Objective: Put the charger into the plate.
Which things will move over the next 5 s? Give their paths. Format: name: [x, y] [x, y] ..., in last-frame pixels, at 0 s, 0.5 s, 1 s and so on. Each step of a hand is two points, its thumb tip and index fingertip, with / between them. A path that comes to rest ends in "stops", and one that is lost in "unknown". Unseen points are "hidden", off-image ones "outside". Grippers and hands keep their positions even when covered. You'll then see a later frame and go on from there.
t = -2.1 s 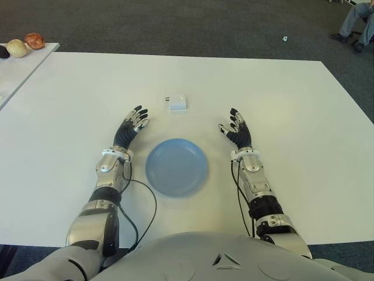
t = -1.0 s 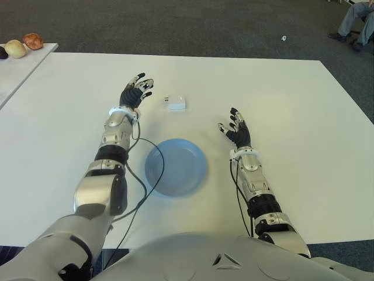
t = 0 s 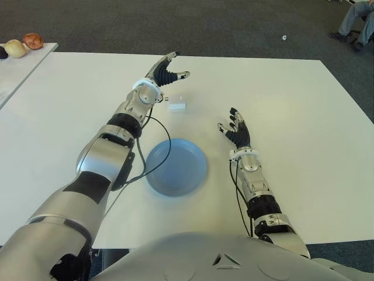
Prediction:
white charger: [177, 102] [177, 102] [177, 102] [177, 102] [178, 103] [178, 104] [178, 105] [176, 105] [164, 106] [152, 106] [142, 107]
left robot hand: [189, 74]/[178, 53] [190, 103]/[194, 77] [184, 116]/[197, 90] [185, 118]/[197, 94] [182, 124]/[192, 100] [183, 125]/[188, 102] [186, 123]/[186, 101] [186, 123]/[185, 101] [168, 124]/[171, 103] [150, 125]/[156, 104] [134, 126]/[144, 106]
right robot hand: [219, 124]/[232, 109] [220, 125]/[233, 109] [221, 127]/[234, 111] [222, 128]/[235, 113] [224, 130]/[237, 114] stops

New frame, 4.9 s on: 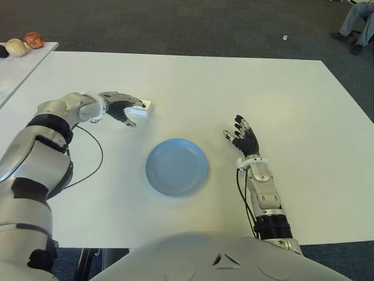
left robot hand: [135, 126]/[145, 106] [130, 127]/[142, 106] [128, 128]/[142, 107] [131, 126]/[145, 103] [143, 118]/[155, 93] [164, 108]/[170, 84] [168, 110]/[173, 87] [167, 115]/[172, 92] [162, 118]/[167, 95] [154, 119]/[157, 97] [150, 118]/[151, 96]

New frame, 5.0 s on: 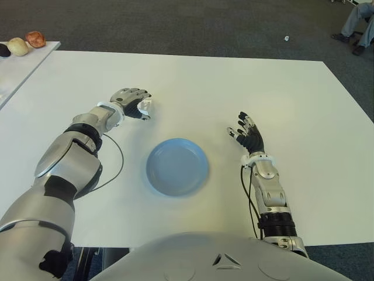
white charger: [142, 107] [142, 108] [143, 108] [143, 109] [143, 109] [140, 111] [136, 113] [133, 115] stops
left robot hand: [150, 118]/[151, 96] [148, 120]/[147, 98] [148, 121]/[146, 100] [148, 122]/[146, 101] [148, 122]/[146, 101] [139, 126]/[141, 105] [129, 130]/[135, 110] [117, 134]/[128, 112] [113, 136]/[128, 113] [118, 134]/[133, 110] [126, 131]/[140, 106]

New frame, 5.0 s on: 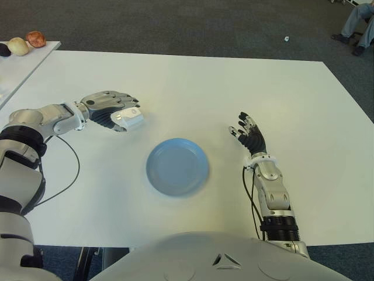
left robot hand: [126, 131]/[140, 106] [152, 117]/[153, 93] [163, 106]/[154, 89] [163, 105]/[154, 89] [164, 105]/[154, 88] [158, 106]/[151, 88] [151, 107]/[144, 88] [149, 110]/[141, 91] [146, 114]/[138, 95] [144, 116]/[136, 98] [145, 119]/[135, 103]

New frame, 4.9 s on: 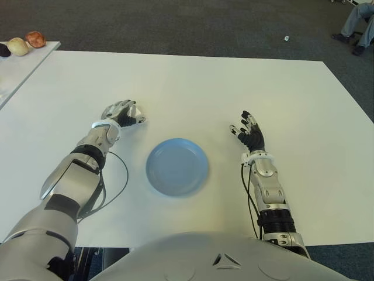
white charger: [131, 116] [131, 116] [131, 116] [131, 117] [130, 117] [129, 118] [131, 119] [132, 119] [134, 120] [141, 100] [154, 97]
left robot hand: [145, 119]/[136, 102] [144, 119]/[134, 104] [144, 122]/[133, 105] [143, 124]/[131, 107] [142, 124]/[130, 107] [140, 125]/[130, 108] [144, 126]/[131, 108] [145, 125]/[133, 108] [148, 124]/[136, 109] [153, 106]/[143, 88] [164, 108]/[161, 83]

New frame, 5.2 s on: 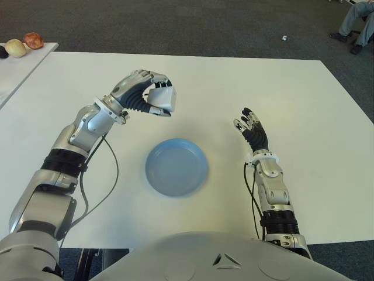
white charger: [161, 100] [166, 114] [170, 128] [171, 135] [171, 136] [167, 139] [164, 148] [176, 163] [180, 162] stops
left robot hand: [170, 115]/[171, 85] [170, 131]/[178, 100] [171, 148]/[184, 115] [170, 156]/[188, 123] [170, 157]/[188, 124] [167, 157]/[182, 128] [160, 161]/[186, 125] [155, 164]/[181, 130] [153, 165]/[178, 132] [152, 165]/[176, 131] [176, 115]/[188, 76]
right robot hand: [235, 121]/[245, 108] [233, 121]/[243, 110] [230, 122]/[240, 111] [228, 122]/[238, 110] [228, 122]/[237, 110] [226, 122]/[236, 110] [227, 123]/[237, 111] stops

